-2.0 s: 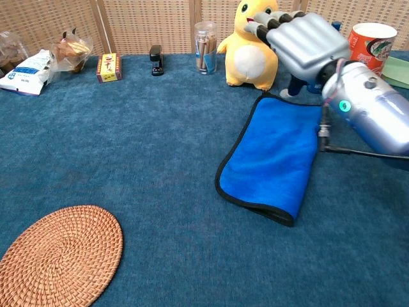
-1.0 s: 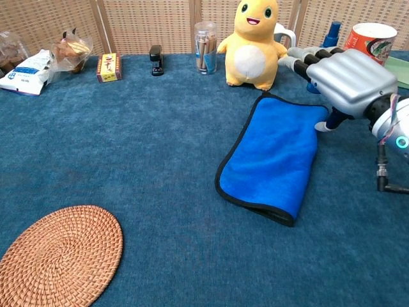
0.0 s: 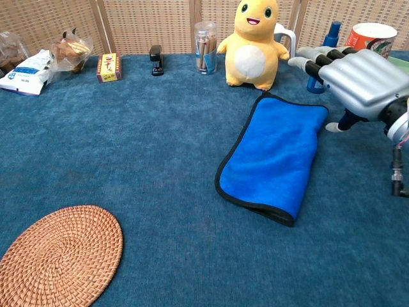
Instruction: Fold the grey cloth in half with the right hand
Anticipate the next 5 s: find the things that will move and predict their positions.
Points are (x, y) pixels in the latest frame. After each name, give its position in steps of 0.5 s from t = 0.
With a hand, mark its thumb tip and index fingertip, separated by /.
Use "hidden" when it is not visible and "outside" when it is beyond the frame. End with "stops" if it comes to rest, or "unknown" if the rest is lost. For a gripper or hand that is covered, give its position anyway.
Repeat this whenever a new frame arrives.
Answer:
silver five-fingered robot hand: (328, 127)/(290, 62) (323, 135)/(285, 72) (317, 133)/(278, 70) (308, 128)/(268, 64) (306, 135)/(266, 74) (315, 128)/(277, 65) (321, 131)/(284, 69) (320, 134)/(282, 74) (324, 127)/(288, 64) (334, 112)/(300, 40) (390, 101)/(387, 27)

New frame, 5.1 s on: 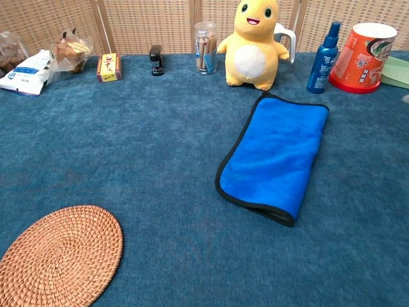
robot's right hand: (407, 49) outside outside outside outside outside outside outside outside stops

